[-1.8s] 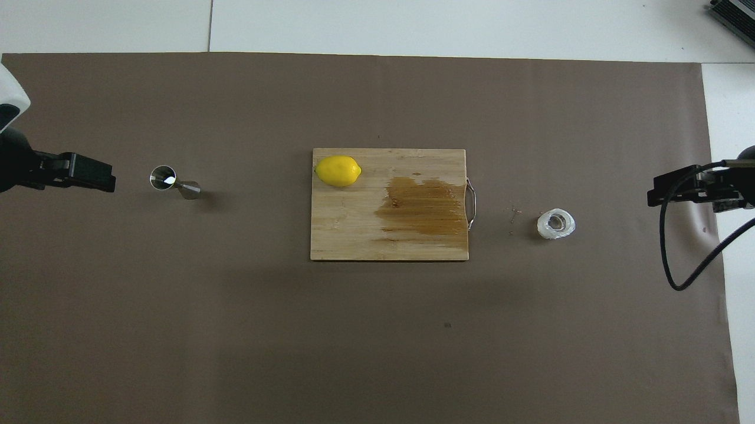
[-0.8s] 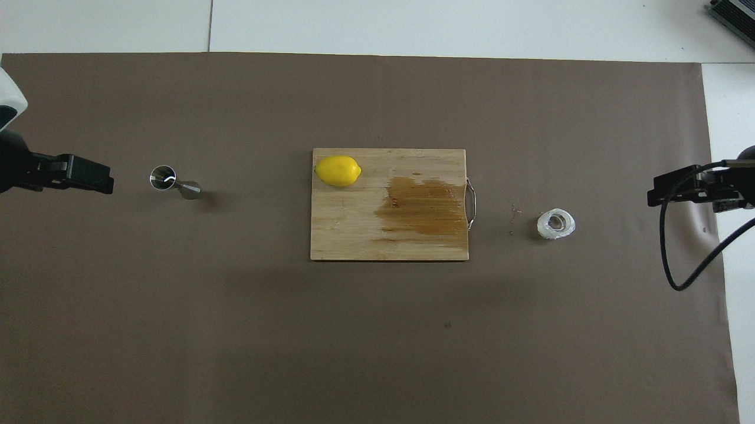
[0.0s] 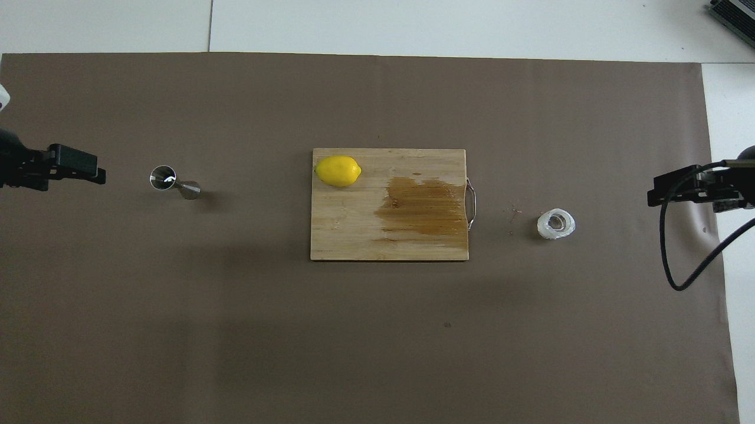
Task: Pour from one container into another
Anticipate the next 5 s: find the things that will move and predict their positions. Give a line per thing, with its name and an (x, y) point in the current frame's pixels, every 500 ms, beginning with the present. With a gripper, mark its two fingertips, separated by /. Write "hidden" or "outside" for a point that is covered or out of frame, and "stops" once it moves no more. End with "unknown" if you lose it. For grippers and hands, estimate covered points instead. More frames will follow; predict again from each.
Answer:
robot's left gripper: (98, 177)/(45, 185) (118, 186)/(83, 210) (112, 171)/(109, 218) (121, 173)/(142, 215) (127, 174)/(154, 206) (148, 169)/(176, 200) (151, 170)/(179, 201) (150, 164)/(179, 195) stops

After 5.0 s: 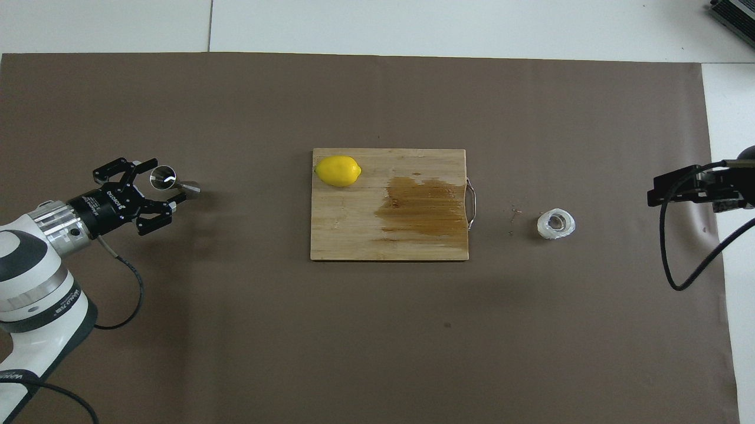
metal jigger: (173, 183) (173, 183) (174, 183) (175, 183) (178, 173) (223, 161) (298, 169) (369, 181) (408, 181) (419, 186) (419, 189)
robot's left gripper: (154, 162)/(181, 193) (156, 161)/(181, 190) (159, 162)/(181, 186) (164, 165)/(180, 182) (165, 156)/(181, 174) (209, 138)/(225, 156) (297, 148)/(314, 168) (364, 162)/(383, 180) (412, 163)/(430, 180) (417, 168)/(434, 185) (417, 173)/(434, 190)

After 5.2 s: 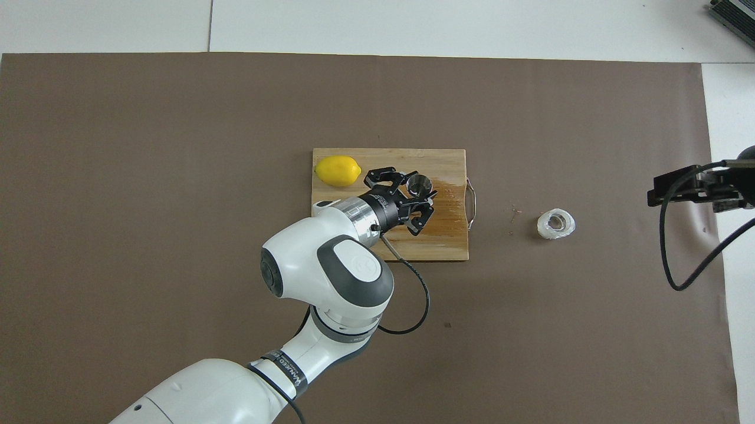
robot's left gripper: (416, 173)/(433, 190) (415, 173)/(433, 191) (405, 168)/(437, 199) (413, 159)/(445, 194) (426, 138)/(446, 185) (372, 138)/(367, 188) (291, 128)/(275, 176) (207, 118)/(178, 159) (135, 110)/(91, 139) (110, 148)/(50, 153) (104, 180)/(39, 177)
robot's right gripper: (715, 204)/(653, 199) (715, 204)/(653, 199) (715, 204)/(653, 199) (715, 204)/(653, 199) (715, 204)/(653, 199) (715, 204)/(653, 199) (715, 206)/(653, 201) (714, 209)/(652, 204) (720, 207)/(662, 216) (702, 201)/(663, 235) (655, 195)/(639, 239)

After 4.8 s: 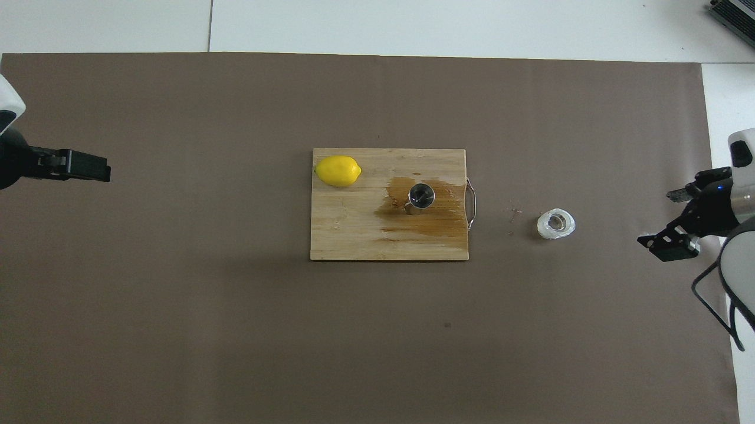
small clear glass: (556, 224) (556, 224) (556, 224) (556, 224) (556, 224) (555, 224) (550, 222) (512, 189) (485, 188) (451, 195) (449, 200)
robot's left gripper: (103, 175)/(38, 173) (99, 197)/(33, 194) (93, 214)/(25, 211) (93, 214)/(26, 211) (92, 215)/(24, 212) (93, 216)/(26, 215) stops
robot's right gripper: (670, 197)/(644, 239) (636, 196)/(629, 239) (594, 205)/(591, 246) (565, 211)/(565, 250) (552, 208)/(554, 247) (544, 208)/(546, 246) (537, 212)/(538, 234) (502, 183)/(500, 205) (482, 185)/(475, 207) (456, 190)/(448, 213) (458, 193)/(451, 216)

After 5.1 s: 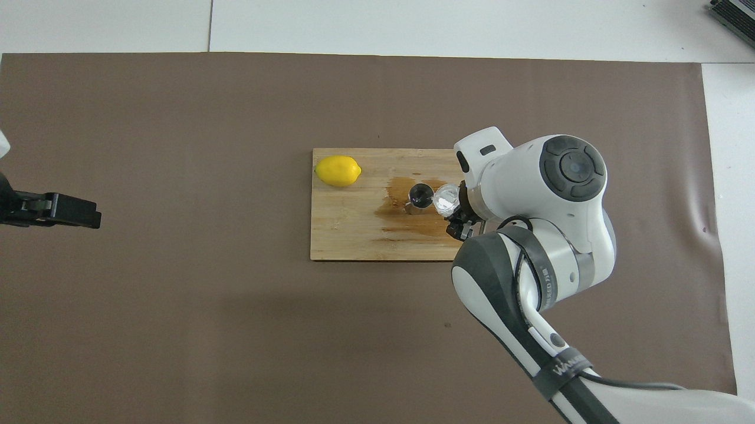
small clear glass: (449, 200) (447, 197) (441, 197) (441, 197) (441, 198) (440, 198) (438, 196) (443, 189) (479, 175) (535, 184) (548, 202)
robot's right gripper: (459, 193)/(451, 217) (473, 188)/(464, 212) (458, 189)/(448, 213) (458, 189)/(448, 213) (457, 191)/(449, 214) (457, 190)/(449, 214) (456, 190)/(448, 214) (449, 182)/(443, 206) (475, 163)/(471, 188) (528, 175)/(526, 199) (549, 205)/(549, 227)

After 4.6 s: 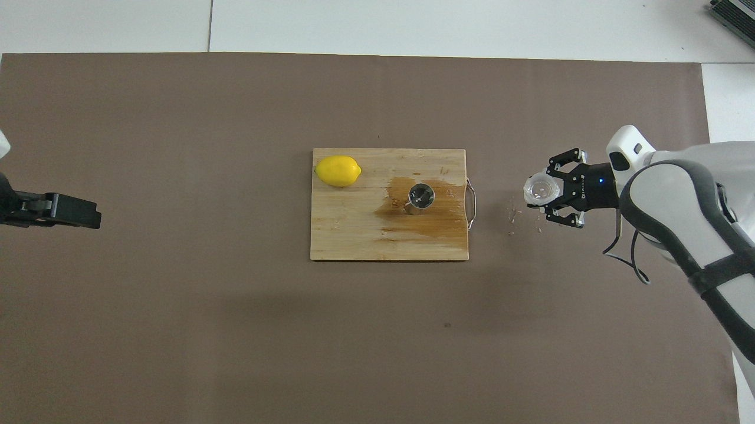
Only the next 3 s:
small clear glass: (543, 190) (549, 204) (555, 219) stops
robot's right gripper: (533, 181)/(531, 204) (547, 207)/(548, 229) (550, 195)/(550, 235) (577, 200)/(570, 242) (602, 216)/(576, 247) (617, 234)/(571, 245) (683, 215)/(622, 214)

